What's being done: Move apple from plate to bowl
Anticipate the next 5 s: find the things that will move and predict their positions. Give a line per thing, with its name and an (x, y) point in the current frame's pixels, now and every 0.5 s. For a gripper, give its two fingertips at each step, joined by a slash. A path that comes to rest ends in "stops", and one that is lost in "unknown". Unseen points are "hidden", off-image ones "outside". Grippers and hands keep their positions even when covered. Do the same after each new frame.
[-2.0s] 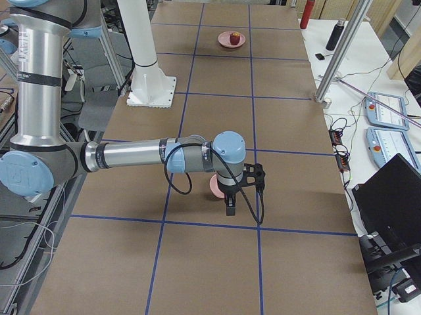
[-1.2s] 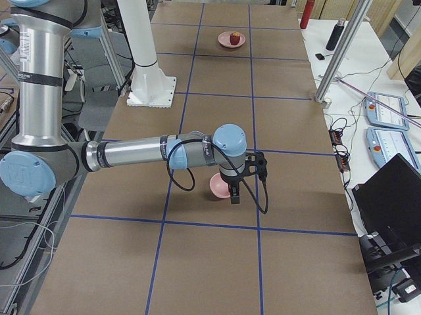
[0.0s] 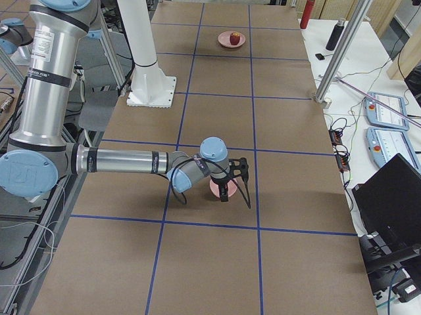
pink bowl: (222, 186) (223, 186) (222, 185) (219, 183) (224, 156) (230, 123) (235, 90) (233, 89) (231, 89) stops
robot's right gripper: (225, 179)/(226, 198) (223, 187)/(224, 203) (220, 192)/(221, 202) (221, 194)/(221, 195) (233, 162)/(233, 163) (241, 119)/(241, 119) (233, 94)/(232, 94) (228, 93)/(227, 94) (228, 94)/(228, 95) (231, 89)/(230, 95) (249, 81)/(246, 94)

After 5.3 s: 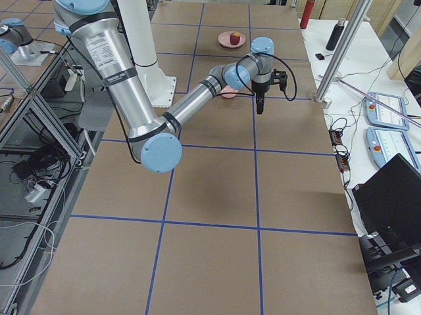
robot's left gripper: outside (243, 7)/(240, 12) (241, 21)/(237, 27) (240, 29)/(236, 35) (241, 35)/(237, 40) (241, 38)/(237, 43) (240, 38)/(236, 44) (238, 38)/(235, 44) (238, 39)/(234, 44) (236, 36)/(233, 40) (237, 40)/(235, 43)
robot's right gripper: (259, 99)/(259, 113) (251, 153)/(257, 170) (226, 200)/(232, 222) (218, 208)/(222, 232) stops

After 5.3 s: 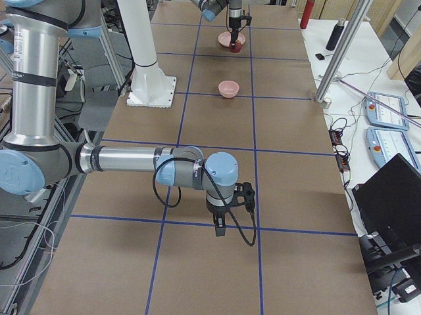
red apple: (236, 46) (233, 63) (231, 80) (229, 86) stops
robot's left gripper: (236, 48)/(234, 52) (230, 61)/(229, 67) (231, 78)/(230, 86) (230, 84)/(229, 92) (230, 84)/(229, 93) (233, 77)/(231, 85) (242, 48)/(238, 54) (249, 15)/(244, 20) outside/(238, 1) outside outside

